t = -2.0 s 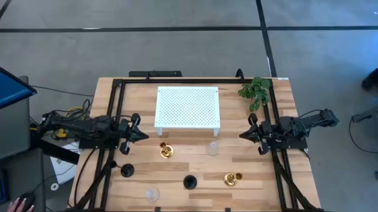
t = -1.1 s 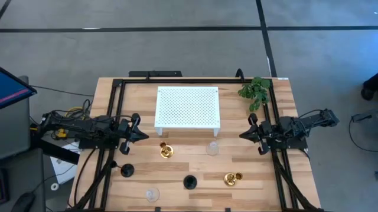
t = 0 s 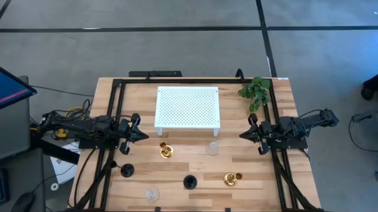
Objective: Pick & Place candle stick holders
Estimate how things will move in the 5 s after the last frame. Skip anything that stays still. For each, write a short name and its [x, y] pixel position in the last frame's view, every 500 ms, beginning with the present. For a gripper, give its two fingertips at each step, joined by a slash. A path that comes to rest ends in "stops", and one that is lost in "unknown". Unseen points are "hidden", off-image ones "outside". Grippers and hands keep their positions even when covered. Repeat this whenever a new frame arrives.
left gripper: [149, 138]/[149, 137] [149, 138]/[149, 137] [149, 138]/[149, 137] [149, 138]/[149, 137] [149, 138]/[149, 137] [149, 138]/[149, 137] [149, 138]/[149, 137] [149, 138]/[149, 137] [149, 138]/[149, 137] [145, 141]/[146, 140] [140, 146]/[141, 145]

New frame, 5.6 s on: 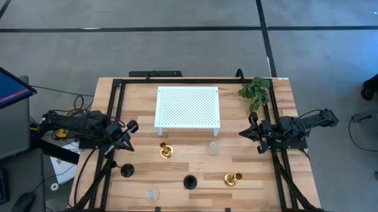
left gripper: [133, 151]/[135, 150] [129, 142]/[130, 141] [126, 142]/[127, 140] [122, 149]/[123, 147] [116, 149]/[118, 148] [113, 148]/[115, 147] [117, 149]/[118, 148] [122, 150]/[123, 149] [117, 158]/[118, 157] [108, 166]/[109, 166] [108, 164]/[117, 161]
right gripper: [239, 133]/[239, 134] [239, 132]/[239, 134] [238, 131]/[238, 132] [238, 129]/[238, 130] [238, 125]/[238, 126] [238, 123]/[238, 124] stops

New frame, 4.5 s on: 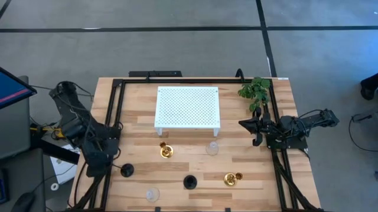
tall black candlestick holder: [123, 169] [123, 169] [123, 169] [123, 169] [123, 169] [123, 169] [123, 169] [123, 169] [122, 168] [125, 166] [133, 161]
left gripper: [107, 167]/[109, 166] [108, 164]/[118, 160] [105, 167]/[116, 165] [105, 167]/[116, 165] [105, 168]/[116, 165] [106, 168]/[117, 165] [108, 168]/[117, 164] [112, 167]/[116, 165] [113, 166]/[115, 164] [114, 162]/[116, 160] [121, 156]/[123, 154]

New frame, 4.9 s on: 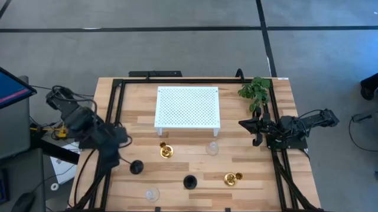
tall black candlestick holder: [129, 163] [144, 156] [148, 156] [147, 160] [146, 161] [159, 160] [167, 158] [175, 156] [180, 153] [180, 151] [181, 147]
left gripper: [117, 158]/[119, 156] [134, 152]/[135, 150] [140, 153]/[142, 151] [141, 157]/[143, 155] [141, 158]/[143, 156] [152, 157]/[154, 155] [158, 155]/[160, 153] [163, 153]/[164, 151] [167, 151]/[168, 150] [167, 151]/[169, 148] [165, 151]/[168, 141]
right gripper: [239, 122]/[239, 123] [237, 121]/[237, 122] [228, 123]/[228, 124] [211, 130]/[211, 132] [180, 144]/[180, 145] [172, 146]/[172, 147] [171, 146]/[172, 150] [173, 146]/[175, 153] [174, 148]/[177, 156] [175, 151]/[176, 153] [176, 147]/[176, 148]

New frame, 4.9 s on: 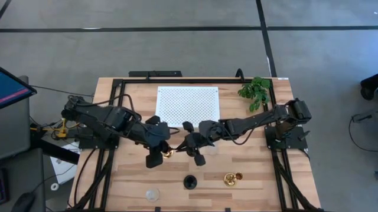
tall black candlestick holder: [180, 150] [184, 136] [190, 104] [199, 85] [202, 82] [204, 79] [204, 80] [206, 82] stops
left gripper: [167, 154]/[170, 147] [158, 140]/[161, 117] [153, 142]/[152, 135] [150, 140]/[149, 135] stops
right gripper: [175, 150]/[176, 151] [178, 135]/[178, 137] [187, 101]/[186, 103] [197, 83]/[196, 85] [199, 79]/[199, 81] [202, 76]/[201, 78] [202, 76]/[201, 78] [202, 80]/[201, 81] [207, 81]/[204, 84] [213, 82]/[207, 85] [219, 92]/[214, 101]

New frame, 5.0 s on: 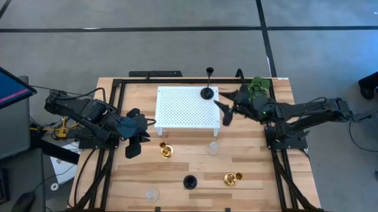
left gripper: [150, 140]/[149, 135] [150, 140]/[149, 135] [150, 140]/[149, 135] [150, 140]/[149, 135] [150, 140]/[149, 135] [151, 140]/[150, 135] [151, 140]/[151, 135] [151, 140]/[151, 135] [152, 139]/[152, 135] [153, 138]/[152, 134] [159, 141]/[159, 136]
right gripper: [219, 92]/[214, 101] [215, 118]/[213, 123] [221, 134]/[220, 137] [233, 149]/[233, 150] [247, 162]/[247, 163] [249, 167]/[249, 168] [243, 168]/[245, 171] [237, 170]/[242, 175] [232, 173]/[235, 177] [227, 177]/[228, 180] [224, 175]/[226, 177]

